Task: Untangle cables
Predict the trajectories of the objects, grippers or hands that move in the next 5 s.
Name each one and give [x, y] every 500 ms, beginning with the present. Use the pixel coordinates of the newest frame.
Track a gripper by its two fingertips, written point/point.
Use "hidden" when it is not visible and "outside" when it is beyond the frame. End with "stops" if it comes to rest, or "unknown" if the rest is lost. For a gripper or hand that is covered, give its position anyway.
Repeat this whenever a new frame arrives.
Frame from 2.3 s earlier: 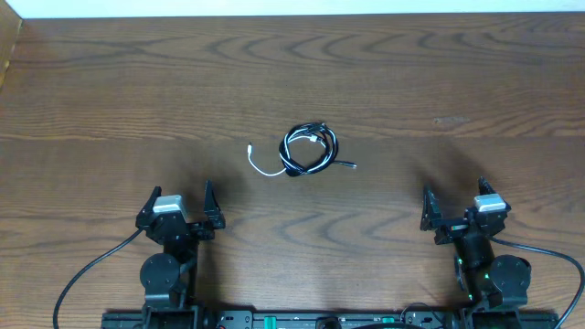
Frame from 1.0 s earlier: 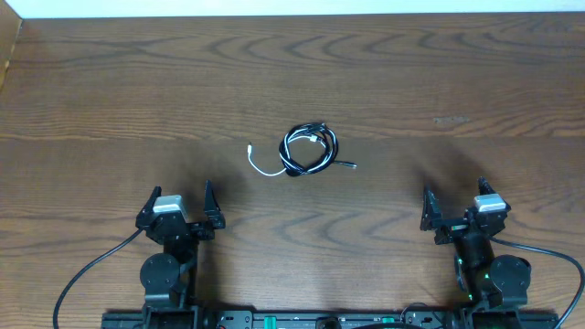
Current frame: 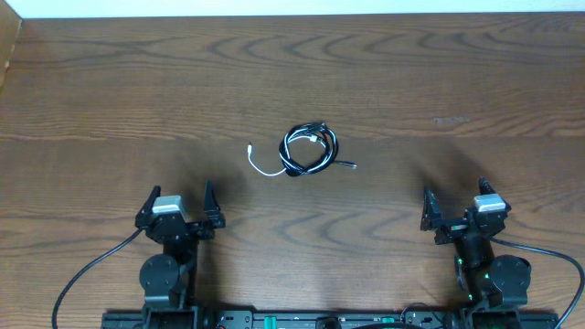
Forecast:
black cable: [310, 150] [310, 150] [310, 150] [310, 150] [310, 150] [310, 150] [310, 150] [316, 151] [336, 145] [334, 131] [329, 118]
white cable: [298, 152] [298, 152] [298, 152] [298, 152] [298, 152] [298, 152] [298, 152] [307, 152] [334, 146] [337, 132] [321, 122]
robot's left gripper: [160, 187]/[208, 182] [157, 173]/[208, 171] [174, 113]/[225, 119] [224, 94]/[269, 100] [271, 104]/[304, 106] [273, 133]/[300, 135] [275, 157]/[294, 152] [290, 166]/[301, 162] [312, 146]/[313, 146] [330, 111]/[332, 111] [324, 89]/[325, 89]
robot's right gripper: [427, 187]/[477, 180] [432, 181]/[484, 174] [432, 143]/[484, 137] [416, 113]/[456, 106] [417, 94]/[448, 93] [422, 101]/[454, 105] [415, 106]/[445, 109] [407, 109]/[436, 111] [403, 110]/[433, 112] [377, 113]/[405, 112] [348, 114]/[366, 118]

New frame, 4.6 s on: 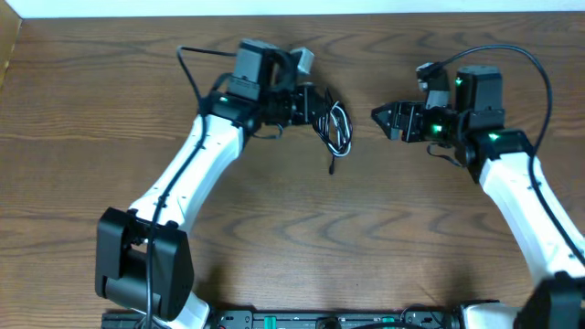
black cable: [333, 128] [328, 115] [311, 107] [320, 119] [327, 132] [326, 145] [327, 150] [330, 149] [337, 147] [346, 141] [371, 143]
white cable: [336, 129] [317, 121] [301, 111] [312, 121] [322, 131] [322, 144] [325, 151] [328, 154] [336, 152] [346, 150] [376, 153]
robot's left gripper: [329, 105]/[330, 105] [326, 86]/[327, 86] [314, 73]/[315, 73] [317, 77]/[317, 76] [298, 90]/[311, 79] [302, 107]/[325, 114] [300, 114]/[321, 127] [303, 113]/[320, 126] [319, 101]/[328, 105] [335, 112]/[351, 119] [311, 119]/[329, 118]
robot's right gripper: [372, 113]/[398, 113] [343, 111]/[360, 113] [336, 133]/[348, 120] [332, 133]/[343, 118] [339, 140]/[339, 140] [336, 151]/[336, 151] [335, 152]/[335, 152] [335, 152]/[335, 152] [335, 152]/[335, 152] [335, 152]/[335, 152] [387, 119]/[387, 119]

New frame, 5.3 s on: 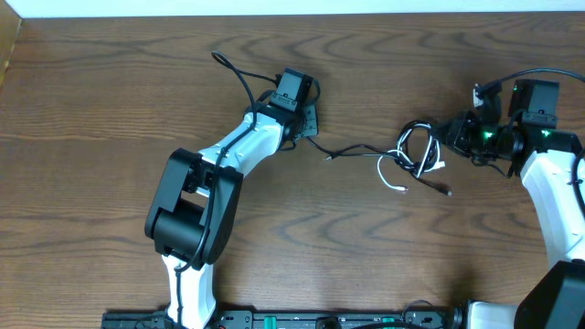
black cable: [402, 154] [385, 133] [388, 139] [390, 140] [376, 137] [349, 123] [324, 108] [318, 107] [311, 106] [306, 108] [310, 115]
white cable: [412, 158] [399, 146] [394, 149] [394, 150] [376, 144] [346, 127] [325, 110] [317, 110] [309, 110] [305, 113] [310, 120]
robot's left gripper: [303, 122]/[304, 122] [326, 101]/[340, 103] [361, 122]/[382, 128] [377, 122]/[389, 122] [367, 136]/[369, 136] [328, 103]/[330, 103] [305, 84]/[306, 83] [303, 84]/[304, 84] [310, 89]/[311, 88] [273, 86]/[274, 86] [306, 99]/[307, 98]
robot's right gripper: [434, 131]/[434, 131] [395, 112]/[395, 112] [390, 112]/[390, 112] [391, 112]/[391, 112] [395, 110]/[395, 110] [412, 106]/[429, 113] [345, 116]/[361, 111] [324, 111]/[329, 119] [319, 122]/[319, 122] [380, 154]/[380, 154] [331, 117]/[350, 112]

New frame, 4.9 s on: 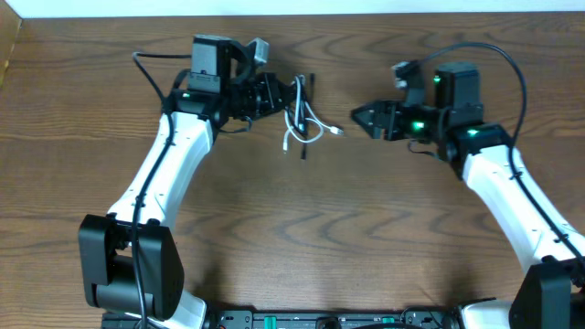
black cable: [303, 111] [326, 124] [333, 119] [367, 142] [361, 127] [342, 124] [354, 129] [363, 126] [362, 117] [336, 127] [280, 133]
white cable: [303, 116] [324, 129] [326, 127] [367, 136] [359, 132] [339, 128] [346, 135] [360, 134] [367, 114] [344, 124] [291, 130]
robot's left gripper: [294, 94]/[295, 94] [322, 106]/[323, 106] [326, 108]/[327, 108] [283, 91]/[284, 91] [278, 103]/[286, 101] [296, 95]/[314, 95] [339, 119]/[352, 120] [361, 119]/[364, 120] [335, 131]/[337, 130] [291, 126]/[293, 126] [275, 112]/[306, 117]
robot's right gripper: [350, 114]/[369, 112] [324, 126]/[332, 125] [331, 111]/[337, 112] [416, 150]/[416, 150] [364, 121]/[364, 121] [350, 116]/[350, 116] [351, 116]/[351, 116] [356, 109]/[356, 109] [396, 71]/[396, 71] [449, 117]/[450, 117] [416, 121]/[435, 127]

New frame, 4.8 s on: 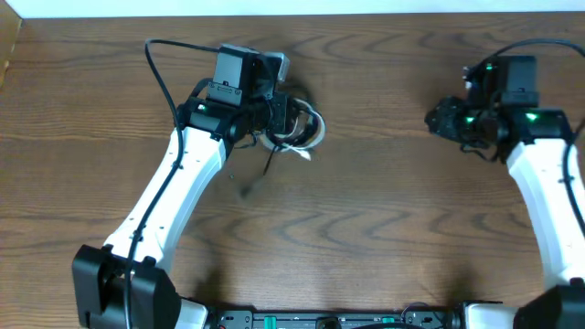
black cable: [286, 130] [267, 139] [266, 129] [266, 127] [294, 102] [303, 103] [305, 108] [304, 119] [307, 132] [345, 87] [340, 102]
white cable: [296, 130] [282, 132] hidden hidden [306, 94] [308, 103] [309, 109] [308, 127] [322, 119] [353, 68] [347, 88]
robot's left gripper: [282, 107]/[298, 109] [283, 115]/[307, 120] [289, 124]/[310, 131] [293, 133]/[296, 134] [309, 89]/[311, 89] [313, 95]/[314, 95] [313, 100]/[315, 100] [316, 107]/[318, 106] [314, 106]/[316, 106] [354, 50]/[355, 50] [351, 47]/[352, 47]
robot's right gripper: [427, 117]/[445, 123] [415, 117]/[436, 124] [415, 117]/[436, 123] [415, 119]/[436, 125] [397, 103]/[417, 108] [362, 92]/[378, 92] [317, 82]/[332, 83] [310, 86]/[325, 88] [362, 109]/[362, 109] [347, 76]/[371, 83] [355, 65]/[377, 75]

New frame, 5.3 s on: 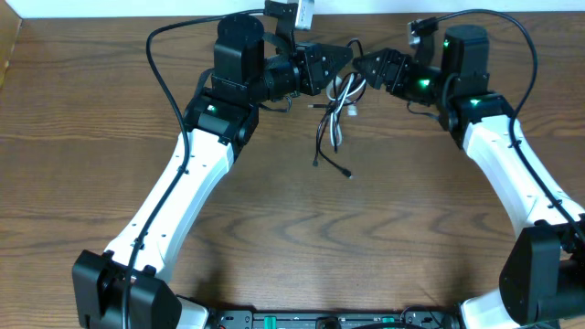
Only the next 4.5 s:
black cable: [337, 111] [349, 139] [371, 154] [372, 145] [373, 136] [375, 134] [371, 142] [351, 146] [328, 137] [324, 131]
white cable: [344, 101] [350, 132] [380, 132] [386, 121] [392, 110] [393, 107] [391, 121] [383, 130] [349, 118] [314, 115]
robot's left gripper: [349, 51]/[350, 52] [316, 42]/[317, 42] [232, 95]/[234, 94] [293, 85]/[313, 88] [360, 100]/[378, 101] [378, 104]/[398, 103] [380, 118]/[390, 117] [351, 124]/[352, 124] [335, 82]/[336, 83] [331, 78]/[332, 78]
robot's right gripper: [354, 63]/[373, 72] [382, 118]/[382, 118] [411, 120]/[411, 120] [397, 76]/[397, 76] [390, 81]/[390, 81] [391, 82]/[391, 82] [392, 85]/[392, 85] [450, 114]/[450, 114] [419, 96]/[461, 107] [360, 91]/[390, 93]

